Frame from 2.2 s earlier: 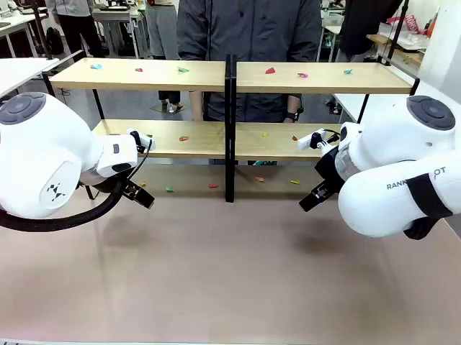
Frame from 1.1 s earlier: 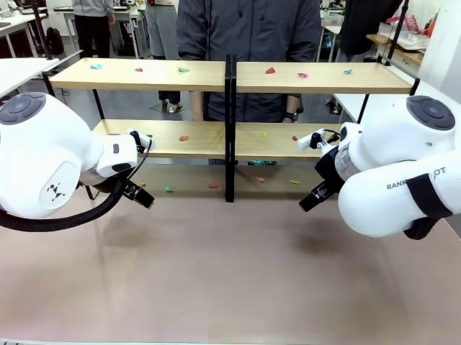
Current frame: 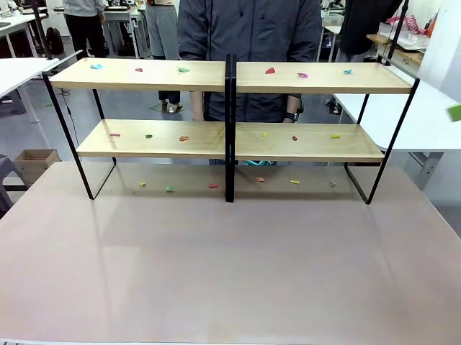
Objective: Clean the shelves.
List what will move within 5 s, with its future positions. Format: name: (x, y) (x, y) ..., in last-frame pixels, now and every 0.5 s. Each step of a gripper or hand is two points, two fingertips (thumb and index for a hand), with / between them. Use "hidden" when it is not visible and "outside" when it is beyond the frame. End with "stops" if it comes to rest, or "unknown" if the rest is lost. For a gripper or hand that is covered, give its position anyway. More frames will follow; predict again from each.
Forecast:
teal chenille duster: (256, 162) (258, 162) (251, 113) (235, 33) (217, 3) (203, 1) (190, 2) (177, 5) (172, 9) (172, 12) (173, 14)
hand on the left: (206, 142)/(201, 151) (209, 141)/(205, 150) (218, 108)/(219, 118) (223, 40)/(234, 49) (210, 3)/(225, 6) (196, 0)/(211, 3) (188, 4)/(204, 9) (183, 14)/(203, 20) (181, 20)/(202, 26) (180, 23)/(203, 28) (180, 24)/(204, 27)
robot's left gripper: outside outside outside outside outside outside outside outside outside outside outside/(80, 31)
robot's right gripper: outside/(454, 108) outside outside outside outside/(457, 91) outside/(452, 77) outside/(459, 66) outside stops

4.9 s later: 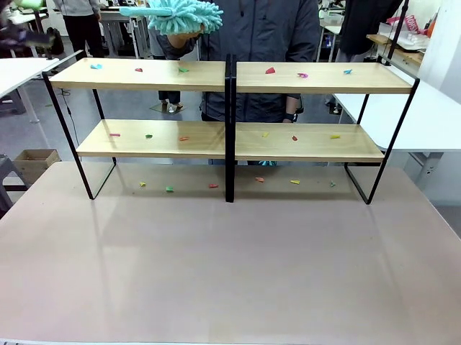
teal chenille duster: (268, 163) (268, 163) (268, 163) (268, 163) (268, 163) (270, 163) (273, 163) (260, 163) (249, 162) hidden hidden
hand on the left: (180, 24)/(204, 27) (180, 24)/(204, 27) (180, 24)/(203, 27) (180, 25)/(204, 28) (180, 25)/(203, 29) (181, 21)/(204, 24) (191, 27)/(214, 33) (214, 94)/(221, 105) (224, 146)/(220, 156) (218, 155)/(215, 164) (220, 154)/(216, 164)
hand on the right: (279, 140)/(282, 149) (279, 140)/(282, 149) (279, 140)/(282, 149) (279, 140)/(282, 149) (279, 140)/(282, 149) (281, 141)/(284, 150) (287, 142)/(290, 151) (290, 151)/(293, 159) (292, 158)/(296, 165) (296, 158)/(299, 165) (296, 156)/(295, 165)
robot's left gripper: outside/(61, 35) outside/(91, 37) outside/(144, 36) outside/(160, 41) outside/(167, 33) (167, 10)/(167, 18) (164, 8)/(164, 15) outside/(23, 3) outside stops

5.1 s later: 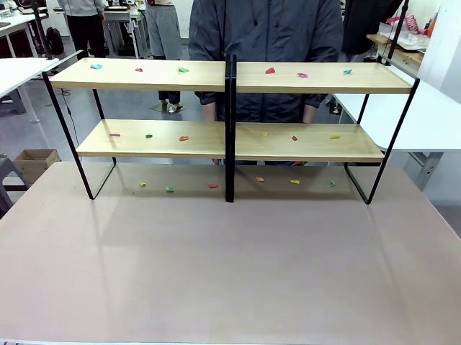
teal chenille duster: hidden hidden (7, 3) (9, 108) (11, 208) (23, 234) (75, 202) (99, 171) (129, 162) (155, 157) (159, 150)
teal chenille duster: hidden (240, 161) (263, 64) (257, 44) (272, 50) (323, 52) (353, 52) (368, 50) (369, 40) (303, 87) (216, 160)
red paper scrap: (270, 70) (270, 70) (270, 70) (270, 70) (293, 71) (347, 73) hidden (382, 194) stops
magenta paper scrap: (303, 75) (303, 75) (303, 75) (303, 75) (311, 76) (324, 78) hidden (391, 196) stops
hand on the left: (220, 154)/(217, 164) (229, 142)/(224, 152) (239, 54)/(236, 64) (244, 29)/(249, 33) (264, 30)/(274, 28) (304, 37)/(313, 32) (329, 39)/(336, 32) (338, 39)/(344, 30) (328, 45)/(334, 35) (280, 88)/(282, 85) (224, 141)/(220, 151)
hand on the right: (296, 156)/(295, 165) (301, 145)/(303, 154) (305, 142)/(307, 151) (303, 141)/(305, 151) (303, 141)/(305, 150) (308, 141)/(310, 150) (313, 140)/(315, 149) (314, 139)/(317, 149) (315, 140)/(317, 149) (310, 142)/(312, 152) (304, 147)/(305, 157)
robot's left gripper: outside outside outside outside outside outside (59, 212)/(58, 215) (54, 212)/(53, 215) (127, 178)/(124, 180) (158, 176)/(155, 178) (156, 171)/(153, 173)

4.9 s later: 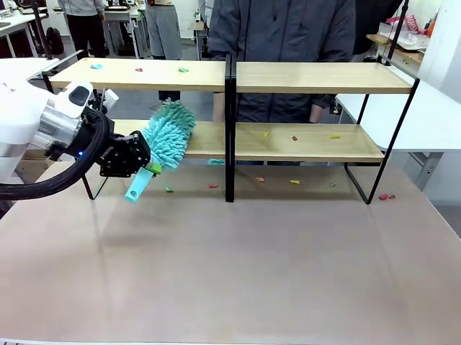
teal chenille duster: (162, 149) (145, 154) (114, 148) (97, 141) (106, 140) (127, 155) (52, 178) (6, 56) hidden hidden hidden
teal chenille duster: (216, 160) hidden hidden hidden (236, 123) (268, 28) (222, 20) (185, 41) (107, 39) (90, 40) (97, 20)
blue paper scrap: (97, 67) (97, 67) (97, 67) (97, 67) (97, 67) (97, 67) (97, 67) (97, 67) hidden (77, 185) (81, 185)
light green paper scrap: (183, 70) (183, 70) (183, 70) (183, 70) (183, 70) (183, 70) (181, 70) (173, 69) hidden hidden (75, 60)
pink paper scrap: (115, 135) (115, 135) hidden hidden (72, 199) (72, 199) hidden (72, 199) stops
hand on the left: (225, 139)/(220, 148) (220, 147)/(217, 161) (218, 152)/(215, 163) (224, 147)/(221, 159) (233, 106)/(229, 115) (243, 21)/(239, 32) (210, 5)/(208, 16) (187, 11)/(178, 16) (135, 14)/(126, 14) (124, 15)/(115, 14) (133, 6)/(124, 4)
hand on the right: (305, 145)/(306, 155) (301, 156)/(300, 165) (307, 157)/(310, 165) (306, 154)/(306, 162) (308, 144)/(310, 153) (319, 142)/(321, 151) (305, 141)/(307, 150) (303, 142)/(305, 152) (301, 143)/(304, 152) stops
robot's left gripper: (159, 171)/(156, 173) (142, 177)/(138, 179) (124, 167)/(119, 171) (113, 147)/(109, 151) (129, 146)/(126, 150) (118, 173)/(114, 176) outside outside outside stops

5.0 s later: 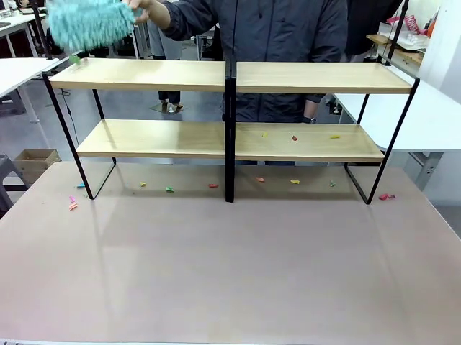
teal chenille duster: hidden hidden (29, 138) (47, 227) (102, 228) (179, 230) (193, 231) (251, 219) (259, 217) (254, 212) (257, 217)
teal chenille duster: (97, 20) (131, 13) (170, 40) (124, 43) (145, 48) (215, 75) (218, 160) hidden hidden (199, 127) (206, 125)
light green paper scrap: (75, 60) (87, 65) (87, 65) hidden hidden hidden hidden hidden hidden hidden (107, 175)
hand on the left: (133, 6)/(124, 4) (159, 4)/(154, 9) (170, 12)/(161, 16) (145, 18)/(135, 19) (152, 36)/(144, 38) (189, 69)/(183, 76) (210, 140)/(205, 149) (202, 142)/(198, 151) (202, 141)/(198, 150) (194, 98)/(192, 109) (203, 97)/(199, 105)
hand on the right: (298, 143)/(300, 152) (295, 143)/(297, 152) (294, 143)/(296, 152) (293, 143)/(296, 152) (293, 143)/(295, 152) (292, 143)/(294, 153) (288, 144)/(290, 153) (290, 155)/(294, 164) (292, 153)/(295, 163) (285, 132)/(286, 142) (291, 132)/(291, 142)
robot's left gripper: outside outside outside outside outside/(3, 273) (172, 258)/(170, 259) (169, 255)/(167, 255) (227, 248)/(225, 248) (250, 241)/(246, 242) (248, 236)/(243, 236) (260, 240)/(255, 241)

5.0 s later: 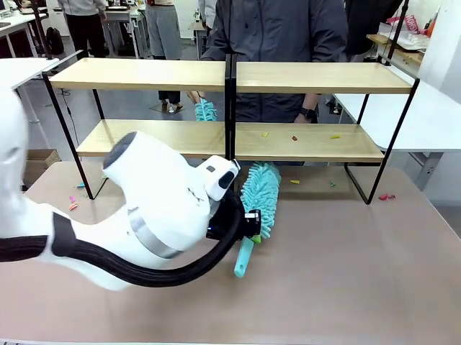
teal chenille duster: (257, 217) (285, 233) (298, 265) (279, 260) (279, 236) (272, 235) (277, 226) (274, 226) (264, 221) (234, 227) (235, 222)
teal chenille duster: (206, 125) (213, 152) (191, 151) (150, 149) (123, 147) (119, 145) (138, 147) (108, 146) hidden (214, 157) (213, 158)
blue paper scrap: (81, 185) (81, 185) (81, 185) hidden hidden hidden hidden (70, 185) stops
light green paper scrap: (107, 175) (107, 175) hidden hidden hidden hidden (85, 170) stops
hand on the left: (203, 97)/(199, 105) (213, 117)/(206, 122) (198, 121)/(190, 124) (170, 121)/(162, 122) (154, 119)/(145, 120) (154, 117)/(146, 119) (167, 120)/(158, 120) (150, 114)/(141, 112) (177, 121)/(169, 124) (211, 132)/(206, 139) (210, 141)/(205, 149)
hand on the right: (291, 132)/(291, 142) (295, 131)/(295, 141) (294, 131)/(294, 141) (293, 132)/(293, 142) (292, 132)/(292, 142) (291, 132)/(291, 142) (291, 132)/(291, 142) (291, 132)/(291, 142) (292, 133)/(292, 143) (295, 140)/(297, 149) (293, 142)/(295, 152)
robot's left gripper: (260, 240)/(255, 241) (290, 262)/(286, 263) (254, 307)/(253, 306) (202, 272)/(204, 271) (203, 285)/(205, 284) (235, 274)/(233, 274) (265, 253)/(261, 252) (263, 254)/(258, 254) (259, 247)/(254, 247) (227, 254)/(223, 255) (247, 243)/(242, 244)

